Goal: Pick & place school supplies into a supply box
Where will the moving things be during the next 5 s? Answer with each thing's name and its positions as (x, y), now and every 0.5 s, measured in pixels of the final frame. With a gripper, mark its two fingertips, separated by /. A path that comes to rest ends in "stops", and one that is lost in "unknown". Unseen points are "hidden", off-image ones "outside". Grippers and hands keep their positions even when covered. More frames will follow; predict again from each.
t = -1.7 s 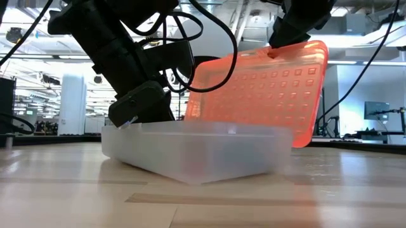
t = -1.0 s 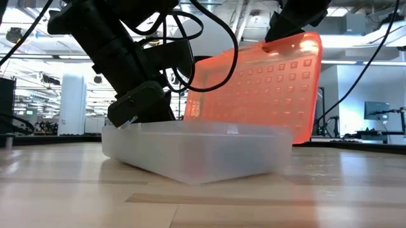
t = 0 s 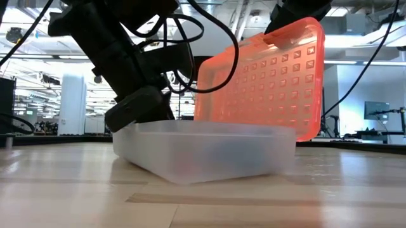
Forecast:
clear supply box with orange lid: (223, 116) (220, 115) (217, 115) (217, 114) (220, 132) (224, 147) (227, 150) (227, 150) (227, 150) (219, 139) (214, 124)
robot's left gripper: (180, 139)/(179, 146) (180, 124)/(179, 132) (181, 108)/(181, 118) (172, 86)/(172, 97) (125, 65)/(120, 72) (94, 116)/(80, 120) (97, 131)/(84, 135) (97, 151)/(87, 155) (106, 157)/(98, 161) (114, 154)/(106, 158) (117, 153)/(110, 158)
robot's right gripper: (274, 34)/(270, 41) (273, 32)/(268, 39) (272, 32)/(268, 38) (269, 28)/(264, 35) (268, 27)/(263, 34) (261, 19)/(257, 26) (295, 98)/(293, 100) (313, 145)/(311, 145) (309, 153)/(305, 153) (297, 156)/(291, 155) (282, 138)/(277, 138)

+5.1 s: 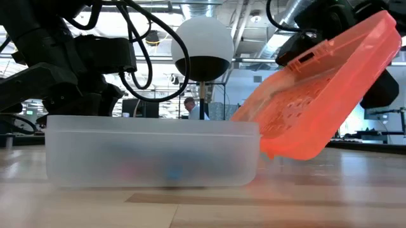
clear supply box with orange lid: (214, 120) (204, 114) (180, 108) (173, 109) (155, 110) (181, 135) (186, 135) (186, 135) (182, 135) (196, 134) (202, 135)
robot's left gripper: (116, 153)/(109, 158) (117, 152)/(112, 157) (119, 151)/(114, 156) (125, 148)/(121, 153) (135, 144)/(133, 149) (109, 146)/(108, 152) (113, 137)/(111, 142) (123, 134)/(120, 138) (135, 128)/(130, 130) (143, 123)/(140, 126) (154, 145)/(152, 150)
robot's right gripper: (279, 135)/(274, 135) (279, 113)/(273, 114) (265, 64)/(258, 67) (236, 34)/(230, 38) (197, 53)/(193, 58) (208, 88)/(204, 90) (232, 88)/(226, 90) (305, 106)/(292, 108) (266, 125)/(262, 124) (253, 135)/(251, 133) (258, 138)/(256, 136)

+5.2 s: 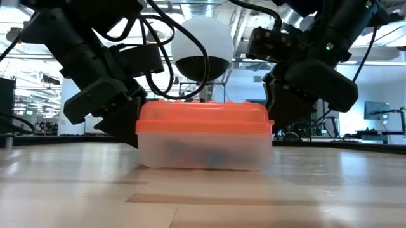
clear supply box with orange lid: (204, 135) (204, 135) (204, 135) (201, 135) (195, 135) (196, 135) (210, 135) (231, 136) (233, 136) (237, 136) (227, 135)
robot's left gripper: (155, 146)/(154, 151) (147, 149)/(145, 155) (141, 153)/(139, 158) (139, 154)/(137, 160) (139, 154)/(137, 160) (144, 152)/(142, 157) (141, 150)/(139, 156) (148, 142)/(148, 148) (164, 131)/(165, 137) (169, 127)/(171, 132) (171, 123)/(174, 128)
robot's right gripper: (258, 137)/(256, 135) (267, 140)/(266, 137) (232, 84)/(232, 84) (204, 87)/(204, 87) (196, 116)/(196, 116) (199, 131)/(198, 131) (206, 117)/(206, 117) (215, 105)/(215, 105) (237, 103)/(236, 102) (270, 105)/(269, 104) (269, 116)/(268, 115)

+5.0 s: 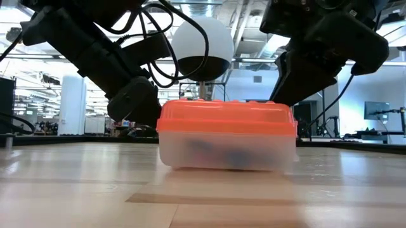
robot's left gripper: (171, 123)/(174, 128) (169, 125)/(172, 130) (167, 121)/(168, 127) (137, 14)/(141, 19) (163, 2)/(161, 5) (195, 19)/(193, 15) (173, 13)/(171, 7) (133, 25)/(129, 19) (108, 37)/(103, 31) (105, 45)/(100, 41) (102, 46)/(95, 43)
robot's right gripper: (269, 116)/(268, 115) (271, 117)/(269, 115) (281, 73)/(278, 72) (309, 19)/(304, 20) (318, 1)/(315, 4) (318, 12)/(314, 14) (331, 25)/(327, 28) (332, 36)/(328, 39) (329, 51)/(326, 53) (323, 57)/(320, 58) (327, 51)/(323, 53)

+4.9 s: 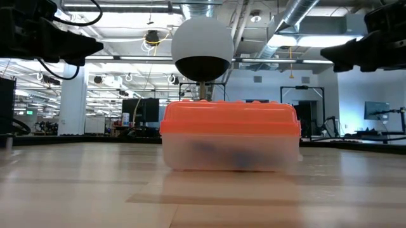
robot's right gripper: (325, 53)/(321, 54) (323, 55)/(319, 57) (318, 61)/(315, 63) stops

